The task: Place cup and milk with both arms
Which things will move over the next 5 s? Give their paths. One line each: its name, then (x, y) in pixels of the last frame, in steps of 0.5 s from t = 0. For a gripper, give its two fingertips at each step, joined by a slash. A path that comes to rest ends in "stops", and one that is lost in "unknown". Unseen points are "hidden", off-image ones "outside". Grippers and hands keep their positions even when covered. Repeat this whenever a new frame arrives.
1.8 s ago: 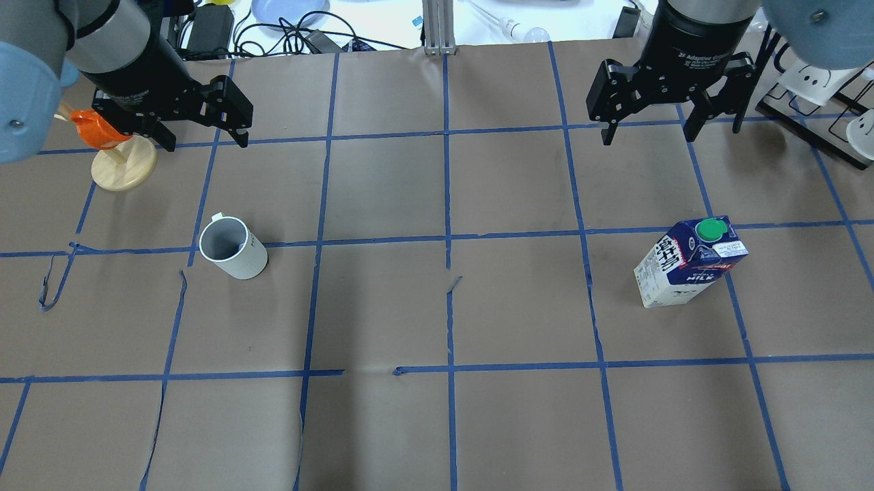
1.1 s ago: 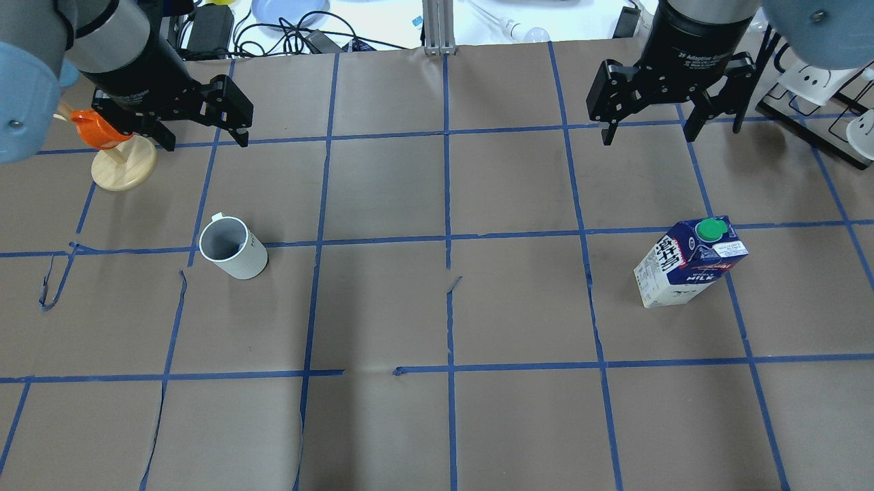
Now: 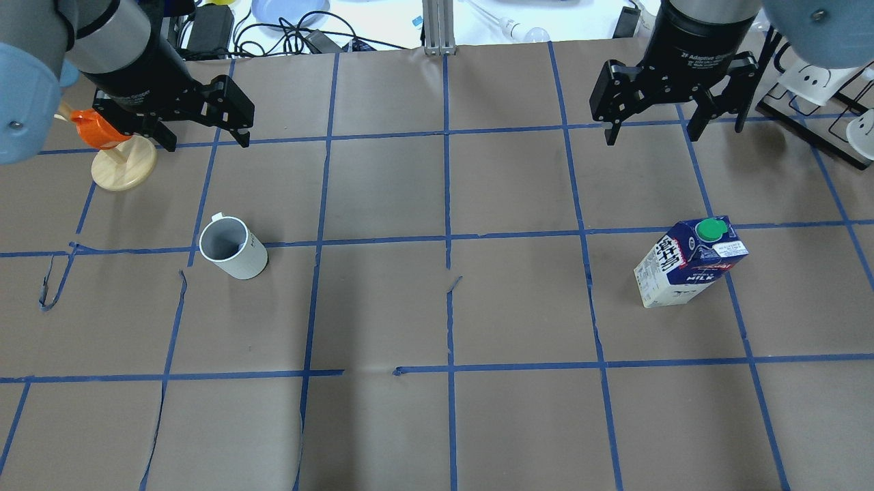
white mug: (234, 247) (234, 247) (234, 247) (234, 247) (234, 247) (234, 247) (234, 247) (234, 247) (234, 247) (234, 247) (232, 229)
blue and white milk carton: (688, 262) (688, 262) (688, 262) (688, 262) (688, 262) (688, 262) (688, 262) (688, 262) (690, 260) (692, 258) (691, 239)
robot's left gripper: (177, 146)/(244, 141) (177, 146)/(244, 141) (177, 147)/(244, 142) (177, 148)/(244, 143) (168, 162)/(232, 161) (160, 179)/(218, 181) (154, 207)/(206, 206) (170, 231)/(219, 229) (185, 245)/(226, 244) (201, 245)/(214, 245) (203, 228)/(206, 228)
robot's right gripper: (612, 139)/(688, 136) (610, 139)/(686, 136) (610, 139)/(686, 137) (611, 140)/(687, 137) (630, 141)/(703, 133) (682, 169)/(749, 160) (684, 216)/(746, 209) (679, 246)/(739, 240) (682, 247)/(729, 242) (689, 245)/(726, 240) (692, 224)/(730, 220)

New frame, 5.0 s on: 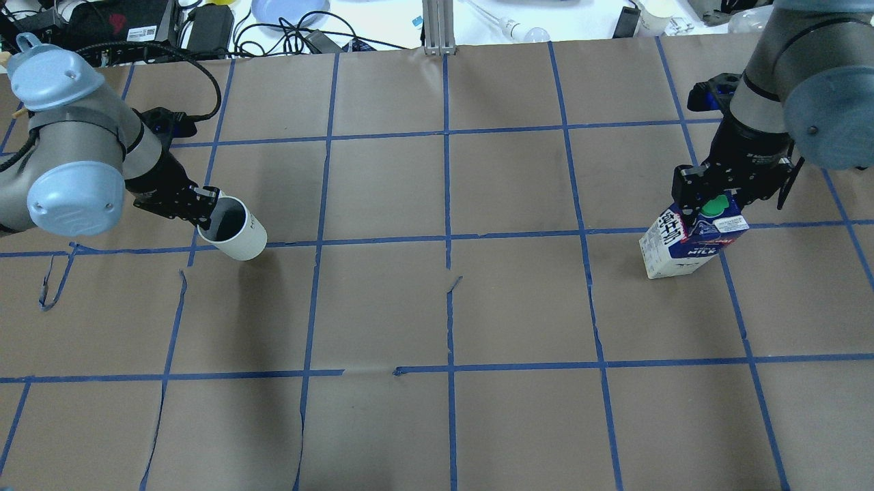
white mug: (232, 228) (310, 202) (392, 211) (438, 227) (445, 237) stops
blue and white milk carton: (691, 237) (630, 235) (567, 250) (536, 256) (531, 245) (521, 237) (513, 236) (508, 232) stops
robot's left gripper: (205, 225)/(207, 225) (292, 198)/(294, 198) (385, 206)/(387, 206) (414, 228)/(416, 227) (418, 240)/(421, 240) (349, 220)/(394, 213) (236, 187)/(290, 183) (216, 165)/(273, 162) (197, 155)/(258, 152) (171, 135)/(237, 130) (172, 136)/(238, 131)
robot's right gripper: (688, 221)/(727, 218) (615, 212)/(654, 211) (541, 229)/(580, 230) (522, 238)/(561, 240) (518, 226)/(557, 227) (510, 207)/(548, 209) (499, 209)/(536, 212) (495, 205)/(531, 208) (493, 202)/(526, 206) (484, 199)/(537, 204) (499, 180)/(560, 184)

